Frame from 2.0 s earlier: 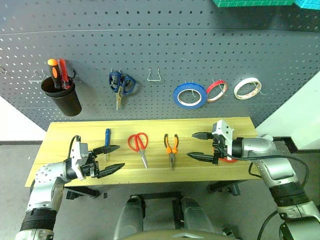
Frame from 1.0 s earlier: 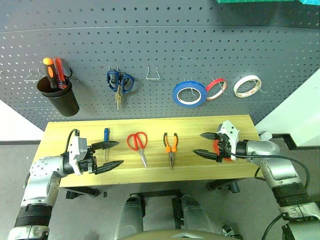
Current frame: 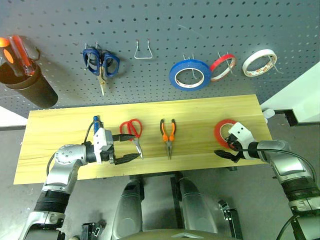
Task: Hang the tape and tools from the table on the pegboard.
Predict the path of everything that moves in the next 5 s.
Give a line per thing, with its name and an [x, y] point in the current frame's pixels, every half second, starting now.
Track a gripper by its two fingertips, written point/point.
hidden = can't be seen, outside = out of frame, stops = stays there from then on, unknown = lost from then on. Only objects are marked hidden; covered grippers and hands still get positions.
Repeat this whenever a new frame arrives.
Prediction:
wide red tape roll: [228, 133] [226, 131] [225, 131] [222, 135] [220, 131] [219, 113] [218, 95] [208, 89] [198, 88] [196, 89] [202, 89]
orange-handled pliers: [168, 136] [166, 136] [166, 136] [166, 136] [166, 138] [164, 141] [161, 145] [161, 147] [162, 148] [161, 149] [163, 149]
red-handled scissors: [134, 136] [131, 136] [130, 136] [131, 136] [131, 137] [130, 142] [128, 146] [129, 148] [130, 149] [129, 151] [131, 149]
blue screwdriver: [96, 132] [93, 133] [93, 133] [93, 133] [93, 135] [93, 140] [93, 146] [94, 148] [95, 148] [94, 151] [97, 147]
blue tape roll: [190, 75] [186, 74] [186, 74] [187, 74] [185, 76] [180, 82] [175, 89] [174, 92] [174, 93] [173, 95] [177, 94]
left gripper: [136, 136]/[141, 154] [147, 134]/[153, 152] [149, 132]/[154, 151] [148, 130]/[153, 149] [145, 126]/[151, 145] [141, 115]/[148, 135] [138, 105]/[146, 125] [134, 101]/[142, 120] [131, 103]/[139, 122] [123, 106]/[133, 124] [109, 136]/[114, 153]
right gripper: [223, 140]/[214, 151] [225, 137]/[215, 148] [222, 132]/[214, 142] [218, 140]/[214, 146] [216, 138]/[211, 143] [212, 120]/[208, 125] [209, 102]/[204, 108] [202, 96]/[195, 103] [206, 89]/[189, 106] [193, 118]/[181, 134] [183, 128]/[169, 136]

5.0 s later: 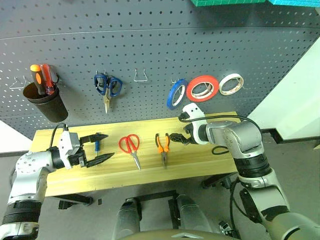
wide red tape roll: [202, 89] [206, 79] [210, 70] [210, 69] [211, 68] [213, 69] [212, 72] [211, 75] [209, 79] [205, 87] [205, 87]
orange-handled pliers: [163, 149] [163, 143] [162, 139] [162, 138] [162, 138] [161, 137] [159, 120] [156, 99] [153, 71] [142, 40] [139, 34]
red-handled scissors: [131, 149] [130, 143] [128, 138] [127, 138] [127, 138] [128, 138] [129, 139] [130, 141] [130, 143] [132, 146] [132, 147]
blue screwdriver: [97, 147] [94, 141] [91, 136] [90, 136] [90, 136] [90, 136] [92, 137] [94, 138] [95, 140] [98, 142] [98, 143]
blue tape roll: [177, 94] [178, 86] [178, 77] [178, 77] [178, 77] [180, 77] [180, 80] [181, 83] [179, 87] [179, 92] [179, 93]
left gripper: [109, 136]/[114, 153] [103, 145]/[107, 163] [106, 145]/[109, 161] [107, 143]/[111, 160] [107, 142]/[112, 158] [106, 143]/[111, 160] [106, 137]/[113, 153] [107, 127]/[115, 144] [106, 109]/[116, 126] [97, 91]/[109, 108] [87, 91]/[101, 108]
right gripper: [183, 128]/[169, 136] [176, 132]/[163, 140] [171, 133]/[159, 139] [167, 129]/[153, 134] [166, 131]/[153, 137] [161, 133]/[153, 139] [161, 116]/[151, 123] [161, 95]/[148, 104] [160, 68]/[145, 79] [149, 39]/[133, 47] [145, 33]/[129, 39]

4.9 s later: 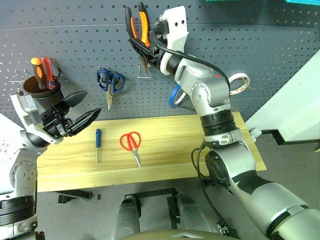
wide red tape roll: [206, 86] [203, 89] [204, 89] [205, 90] hidden hidden [213, 91] [214, 90] stops
orange-handled pliers: [139, 34] [137, 32] [140, 48] [144, 64] [147, 68] [151, 69] [153, 68] [153, 67] stops
blue screwdriver: [98, 143] [98, 143] [98, 144] [99, 144] [101, 143] [104, 143] [105, 142] stops
blue tape roll: [179, 93] [178, 94] [178, 95] [178, 95] [181, 95] [185, 95] [187, 94] stops
left gripper: [88, 91]/[102, 107] [82, 93]/[97, 109] [82, 93]/[96, 109] [81, 93]/[96, 109] [87, 111]/[101, 123] [96, 133]/[111, 139] [110, 146]/[126, 148] [120, 148]/[134, 151] [129, 151]/[143, 153] [132, 151]/[147, 152] [135, 151]/[144, 152]
right gripper: [146, 33]/[129, 40] [144, 31]/[127, 38] [148, 33]/[127, 41] [151, 36]/[127, 43] [157, 57]/[138, 70] [167, 99]/[156, 117] [173, 128]/[172, 150] [175, 127]/[175, 148] [177, 127]/[178, 147] [180, 127]/[181, 146] [182, 127]/[183, 147]

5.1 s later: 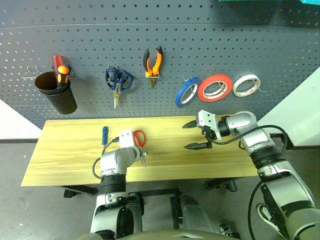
wide red tape roll: [215, 88] [207, 86] [211, 87] [210, 87] [210, 87] [207, 87] [206, 87] [207, 87] [208, 88] [207, 92] [205, 95]
orange-handled pliers: [153, 65] [143, 66] [147, 66] [147, 66] [146, 66] [145, 67] [143, 67] [144, 67] [146, 68] [147, 73] [147, 77]
red-handled scissors: [138, 145] [134, 145] [136, 145] [136, 145] [135, 145] [129, 145] [130, 144] [119, 151] [117, 151] [94, 123] [93, 108]
blue screwdriver: [105, 140] [99, 143] [101, 142] [102, 142] [101, 142] [100, 143] [98, 143] [100, 143] [100, 144] [102, 147] [103, 149]
blue tape roll: [187, 92] [180, 91] [183, 91] [183, 91] [182, 91] [181, 92] [179, 92] [180, 92] [182, 93] [181, 97] [180, 99]
left gripper: [135, 151]/[143, 152] [128, 153]/[134, 155] [129, 149]/[137, 150] [131, 148]/[142, 148] [133, 149]/[146, 149] [129, 151]/[134, 151] [127, 150]/[132, 151] [114, 159]/[118, 160] [112, 163]/[116, 164] [93, 133]/[98, 137] [95, 118]/[99, 120]
right gripper: [182, 127]/[183, 147] [182, 129]/[183, 149] [181, 126]/[182, 146] [183, 126]/[184, 145] [183, 126]/[185, 146] [183, 125]/[185, 145] [184, 125]/[186, 145] [183, 118]/[184, 139] [185, 113]/[186, 135] [187, 106]/[187, 129] [189, 96]/[188, 120]

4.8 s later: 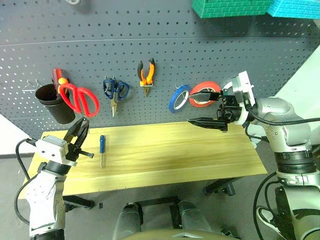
wide red tape roll: [205, 94] [206, 95] [206, 96] [206, 96] [203, 95] [203, 95] [205, 96] [208, 93] [212, 90] [214, 88] [214, 87]
orange-handled pliers: [146, 76] [147, 77] [148, 78] [148, 78] [145, 78] [145, 78] [147, 78] [149, 74] [152, 69] [152, 66] [151, 65]
red-handled scissors: [81, 107] [111, 109] [114, 95] [119, 94] [112, 99] [111, 99] [117, 98] [117, 94] [117, 90] [115, 88] [114, 87]
blue screwdriver: [102, 149] [103, 149] [105, 149] hidden hidden [102, 151] [104, 149] [104, 146] [105, 141] [106, 139] [104, 138]
blue tape roll: [180, 99] [181, 100] [181, 100] [181, 100] [178, 100] [178, 100] [180, 100] [183, 98] [186, 95] [187, 92] [187, 91]
left gripper: [84, 118]/[89, 120] [110, 118]/[115, 119] [112, 105]/[116, 106] [117, 106]/[121, 107] [103, 107]/[129, 109] [89, 117]/[114, 121] [73, 138]/[97, 140] [77, 140]/[97, 141] [87, 137]/[104, 138] [97, 137]/[107, 137] [101, 137]/[107, 138]
right gripper: [189, 97]/[187, 121] [190, 96]/[189, 119] [191, 98]/[190, 121] [193, 99]/[191, 121] [194, 95]/[192, 118] [191, 92]/[190, 115] [177, 112]/[176, 134] [162, 124]/[160, 143] [160, 125]/[158, 145] [161, 125]/[159, 145] [164, 126]/[162, 145]

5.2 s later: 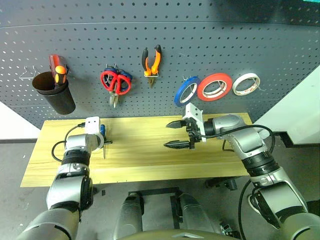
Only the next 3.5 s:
wide red tape roll: [214, 87] [217, 88] [214, 92] [212, 101] hidden hidden hidden [216, 104]
orange-handled pliers: [151, 65] [154, 65] [154, 72] [157, 81] [166, 84] [167, 84] [164, 83] [161, 83]
red-handled scissors: [115, 87] [120, 87] [118, 92] [126, 98] [132, 100] [133, 99] [132, 99] [127, 100]
blue screwdriver: [103, 139] [100, 142] [86, 114] [51, 64] [48, 45] [67, 60] [80, 88] [78, 94]
blue tape roll: [187, 91] [189, 91] [187, 97] [187, 105] [195, 107] [195, 107] [193, 107] [191, 106]
left gripper: [101, 137]/[106, 138] [99, 141]/[103, 142] [85, 114]/[91, 116] [47, 64]/[58, 66] [44, 45]/[54, 46] [65, 61]/[71, 62] [77, 78]/[89, 81] [71, 76]/[94, 83]
right gripper: [166, 126]/[163, 145] [167, 110]/[167, 132] [171, 100]/[171, 123] [173, 92]/[173, 116] [171, 90]/[170, 114] [171, 93]/[170, 117] [177, 97]/[174, 121] [182, 101]/[180, 125]

